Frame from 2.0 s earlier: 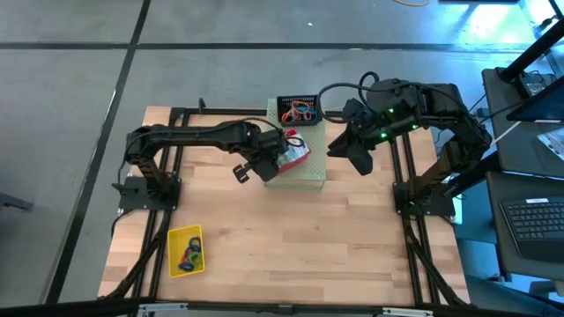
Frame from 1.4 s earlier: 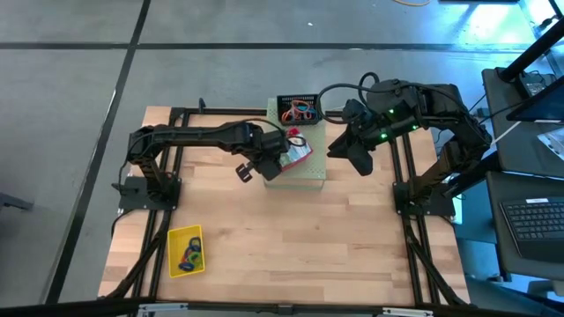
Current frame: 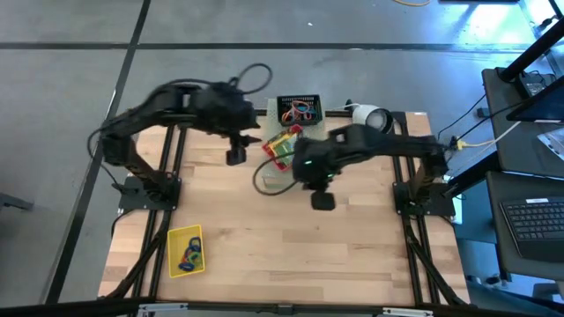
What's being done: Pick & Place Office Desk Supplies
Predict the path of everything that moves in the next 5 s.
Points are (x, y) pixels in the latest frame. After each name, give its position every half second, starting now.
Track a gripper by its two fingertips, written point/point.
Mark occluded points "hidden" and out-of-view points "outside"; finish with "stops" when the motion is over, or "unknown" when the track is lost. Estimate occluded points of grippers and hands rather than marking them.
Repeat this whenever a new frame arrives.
red basket with battery packs: (286, 148) (286, 148) (287, 147) (288, 147) (289, 145) (290, 143) (292, 140) (292, 138) stops
robot's left gripper: (259, 129)/(260, 141) (239, 122)/(241, 132) (237, 120)/(239, 129) (238, 118)/(241, 128) (239, 117)/(241, 127) (239, 117)/(241, 127) (239, 117)/(241, 127) (238, 117)/(241, 127) (239, 125)/(241, 135) (226, 177)/(225, 186) (222, 215)/(226, 221)
robot's right gripper: (304, 189)/(304, 189) (289, 186)/(289, 186) (283, 179)/(283, 179) (282, 177)/(282, 177) (280, 172)/(280, 172) (278, 169)/(278, 169) (278, 161)/(278, 161) (277, 156)/(277, 156) (277, 155)/(277, 155) (287, 142)/(287, 141) (331, 105)/(332, 105)

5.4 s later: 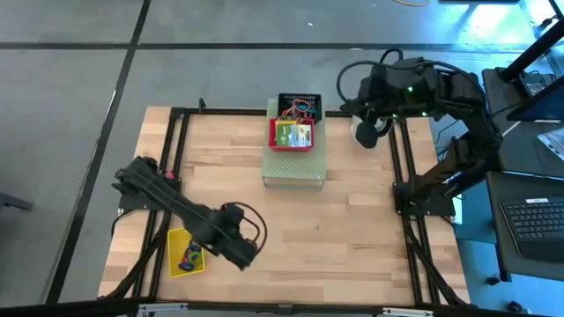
yellow basket with scissors: (186, 251) (186, 251) (186, 251) (186, 250) (187, 248) (187, 244) (191, 229) (219, 197) (255, 176) (279, 163) (283, 163)
robot's left gripper: (225, 237)/(230, 239) (201, 238)/(206, 239) (198, 244)/(209, 246) (199, 246)/(209, 248) (201, 247)/(210, 249) (206, 245)/(207, 246) (209, 236)/(209, 236) (232, 211)/(232, 211) (265, 182)/(265, 182) (285, 181)/(285, 181) (288, 180)/(288, 180)
robot's right gripper: (341, 107)/(341, 106) (342, 118)/(342, 117) (342, 118)/(342, 118) (342, 119)/(343, 118) (342, 118)/(343, 118) (342, 118)/(343, 118) (343, 116)/(343, 116) (352, 112)/(352, 112) (366, 109)/(366, 108) stops

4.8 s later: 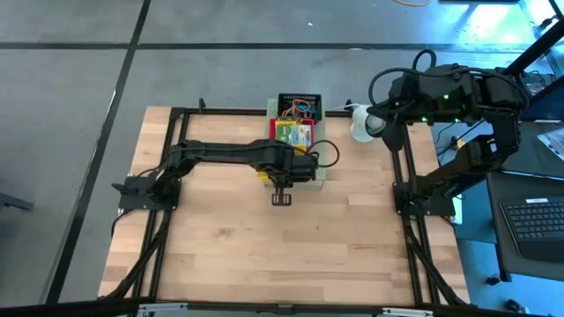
robot's left gripper: (286, 180)/(286, 180) (291, 181)/(291, 181) (291, 179)/(291, 179) (291, 179)/(291, 179) (291, 178)/(291, 179) (291, 179)/(291, 180) (291, 177)/(291, 182) (291, 175)/(291, 182) (296, 170)/(296, 177) stops

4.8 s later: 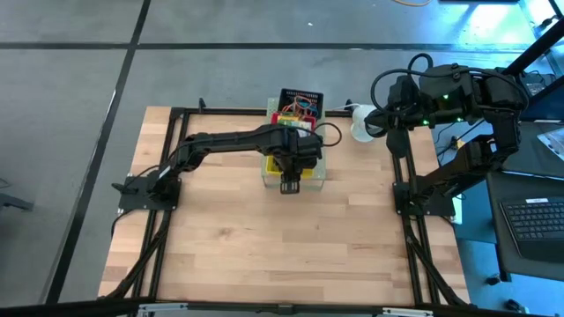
robot's left gripper: (293, 168)/(293, 178) (292, 170)/(293, 182) (292, 169)/(293, 181) (293, 161)/(294, 173) (273, 140)/(275, 153) (254, 159)/(255, 168) (249, 172)/(250, 181) (246, 177)/(246, 184) (241, 184)/(241, 191) (234, 181)/(235, 186) (222, 172)/(222, 176)
robot's right gripper: (365, 121)/(365, 120) (365, 120)/(365, 120) (365, 120)/(365, 120) (365, 120)/(365, 120) (401, 116)/(401, 115) (402, 148)/(402, 148) (391, 171)/(391, 170) (373, 183)/(372, 182) (364, 188)/(364, 187) (363, 183)/(363, 183) (363, 182)/(363, 181)

